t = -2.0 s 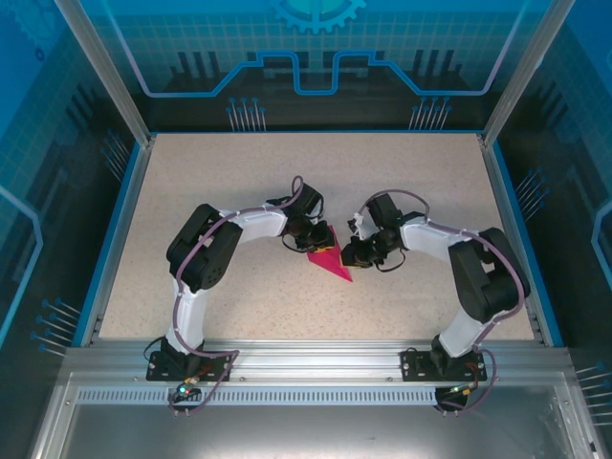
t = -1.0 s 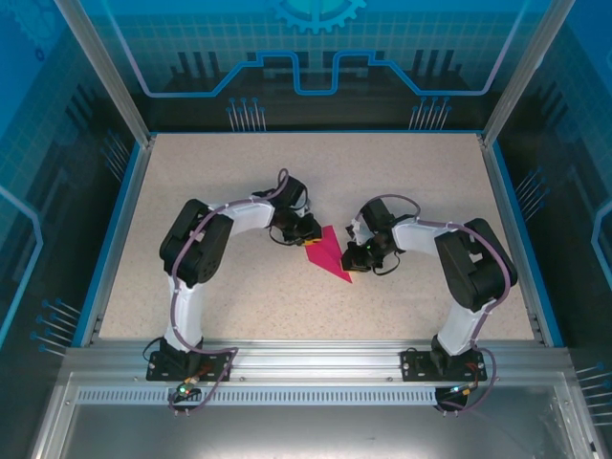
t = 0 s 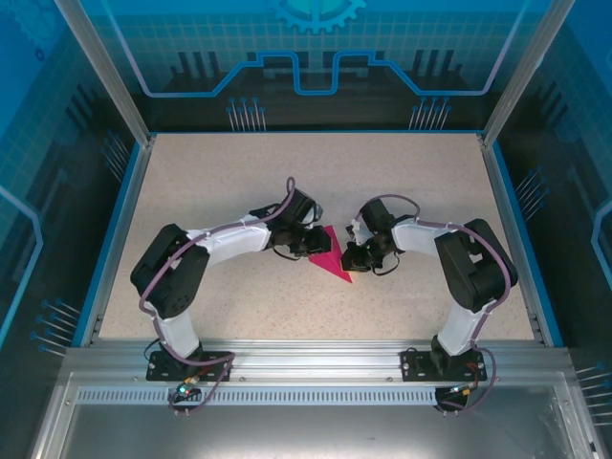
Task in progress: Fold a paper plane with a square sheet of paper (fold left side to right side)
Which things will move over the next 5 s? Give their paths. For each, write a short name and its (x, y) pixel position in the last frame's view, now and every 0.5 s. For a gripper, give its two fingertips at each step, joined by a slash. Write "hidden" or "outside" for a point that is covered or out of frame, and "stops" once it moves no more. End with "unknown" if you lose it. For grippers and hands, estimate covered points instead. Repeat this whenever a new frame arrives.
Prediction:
pink folded paper: (327, 251) (327, 251) (327, 251) (327, 251) (327, 251) (327, 251) (329, 251) (330, 251) (331, 252) (335, 226) (341, 201)
robot's left gripper: (323, 250)/(329, 249) (334, 263)/(338, 261) (333, 262)/(337, 261) (332, 261)/(336, 259) (310, 235)/(313, 233) (299, 225)/(303, 223) (281, 226)/(291, 221) (311, 244)/(321, 239) (322, 239)/(328, 236) (327, 222)/(329, 221) (335, 164)/(337, 163)
robot's right gripper: (344, 271)/(345, 271) (344, 271)/(345, 271) (344, 271)/(345, 271) (344, 271)/(345, 271) (344, 271)/(345, 271) (344, 270)/(345, 270) (348, 256)/(360, 256) (358, 257)/(371, 259) (359, 258)/(372, 260) (364, 237)/(375, 243) (366, 216)/(371, 221)

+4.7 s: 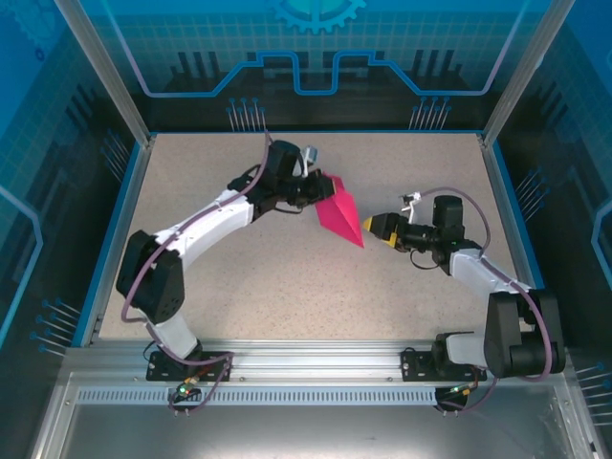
pink folded paper: (338, 208) (342, 197) (346, 185) (348, 193) (348, 203) (340, 227) (334, 245) stops
robot's left gripper: (333, 192)/(335, 191) (335, 166)/(337, 165) (341, 164)/(342, 164) (340, 179)/(342, 178) (312, 187)/(325, 185) (236, 206)/(257, 201) (224, 211)/(246, 205) (224, 216)/(249, 209) (285, 236)/(302, 231) (335, 244)/(348, 241) (320, 248)/(330, 245)
robot's right gripper: (364, 225)/(375, 234) (368, 214)/(371, 217) (352, 214)/(354, 220) (352, 213)/(353, 215) (355, 220)/(356, 220) (356, 234)/(359, 232) (345, 245)/(345, 242) (331, 275)/(343, 249) (356, 249)/(385, 239) (368, 257)/(386, 263) (359, 253)/(374, 258)

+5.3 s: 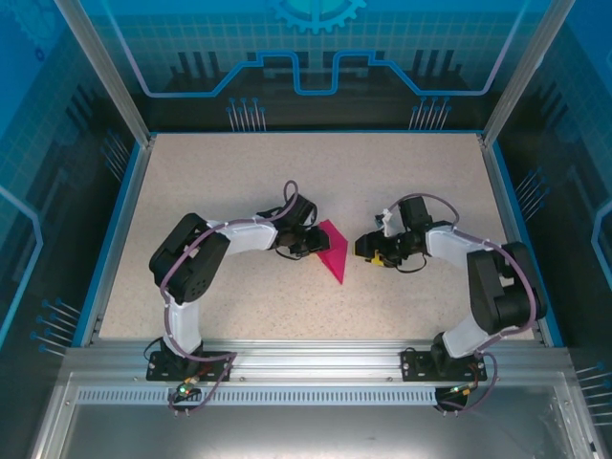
pink folded paper: (332, 249) (331, 248) (330, 248) (330, 248) (333, 254) (336, 260) (335, 261) (335, 262) (335, 263) stops
robot's left gripper: (318, 250)/(326, 248) (319, 250)/(324, 248) (318, 250)/(324, 248) (318, 250)/(323, 249) (310, 236)/(321, 232) (325, 263)/(332, 260) (332, 271)/(337, 268) (330, 272)/(334, 270) (331, 267)/(336, 265) (327, 258)/(334, 257) (331, 286)/(343, 289)
robot's right gripper: (353, 253)/(366, 259) (343, 245)/(354, 252) (337, 246)/(349, 253) (333, 249)/(340, 254) (343, 255)/(343, 255) (347, 267)/(348, 267) (346, 267)/(349, 268) (344, 260)/(349, 263) (347, 260)/(347, 260) (354, 264)/(354, 264) (354, 266)/(354, 266)

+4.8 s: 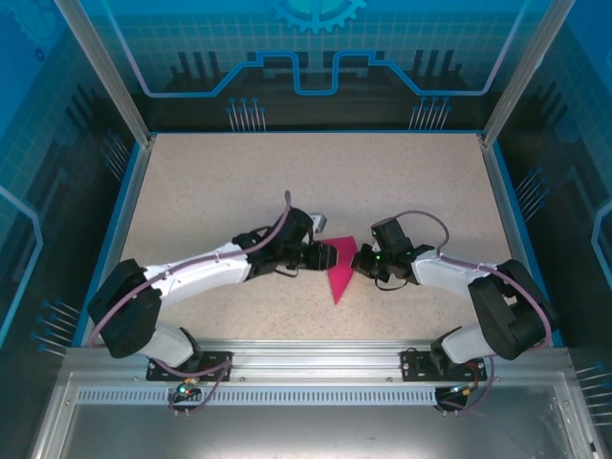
robot's left gripper: (324, 257)/(335, 258) (334, 283)/(348, 286) (334, 276)/(350, 283) (329, 275)/(343, 282) (331, 277)/(336, 280) (330, 280)/(330, 280) (324, 275)/(329, 277) (314, 259)/(325, 260) (318, 260)/(329, 261) (318, 267)/(328, 268) (320, 261)/(321, 261)
robot's right gripper: (354, 266)/(354, 266) (355, 269)/(355, 269) (351, 262)/(351, 262) (349, 264)/(349, 264) (345, 261)/(348, 263) (344, 256)/(354, 263) (355, 244)/(368, 252) (355, 247)/(371, 256) (356, 248)/(373, 255) (355, 248)/(375, 256) (352, 249)/(368, 255)

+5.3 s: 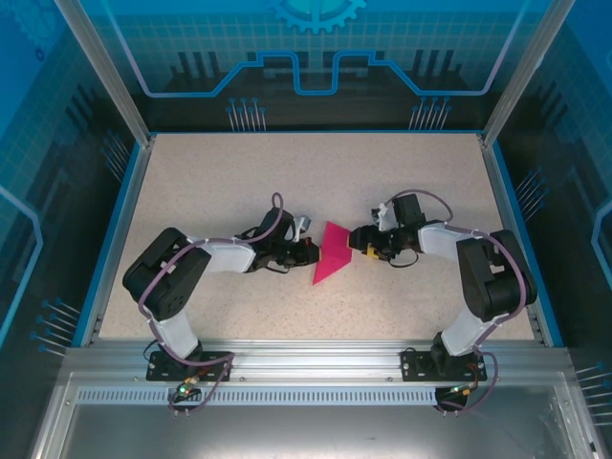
robot's left gripper: (319, 257)/(320, 257) (320, 254)/(321, 254) (322, 249)/(323, 249) (321, 259)/(322, 259) (321, 263)/(325, 260) (303, 257)/(314, 256) (328, 271)/(343, 280) (329, 271)/(345, 282) (325, 272)/(335, 281) (328, 275)/(333, 279) (332, 277)/(334, 279)
robot's right gripper: (348, 245)/(362, 251) (345, 241)/(357, 250) (346, 233)/(352, 240) (351, 239)/(351, 239) (351, 245)/(351, 245) (352, 246)/(352, 246) (351, 247)/(351, 247) (351, 247)/(351, 247) (351, 248)/(351, 248) (351, 245)/(351, 245) (363, 233)/(371, 239)

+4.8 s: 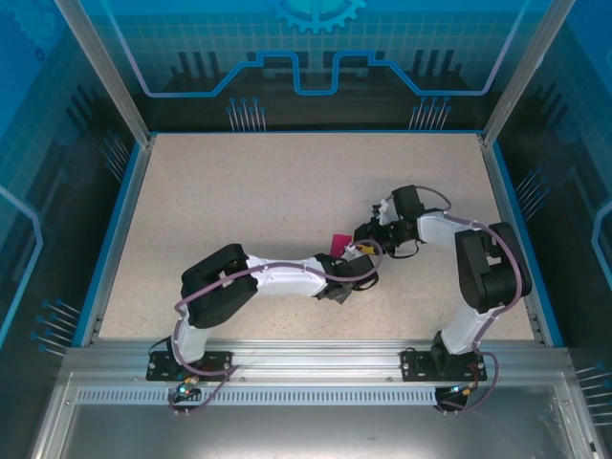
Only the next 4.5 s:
pink folded paper: (340, 257) (337, 254) (323, 251) stops
robot's left gripper: (331, 277)/(333, 279) (329, 275)/(331, 275) (321, 271)/(322, 271) (321, 270)/(322, 270) (322, 270)/(323, 270) (320, 271)/(326, 270) (314, 263)/(324, 260) (309, 251)/(317, 247) (314, 249)/(319, 246) (315, 247)/(316, 247)
robot's right gripper: (352, 243)/(357, 247) (369, 241)/(380, 249) (341, 250)/(352, 256) (324, 244)/(334, 249) stops

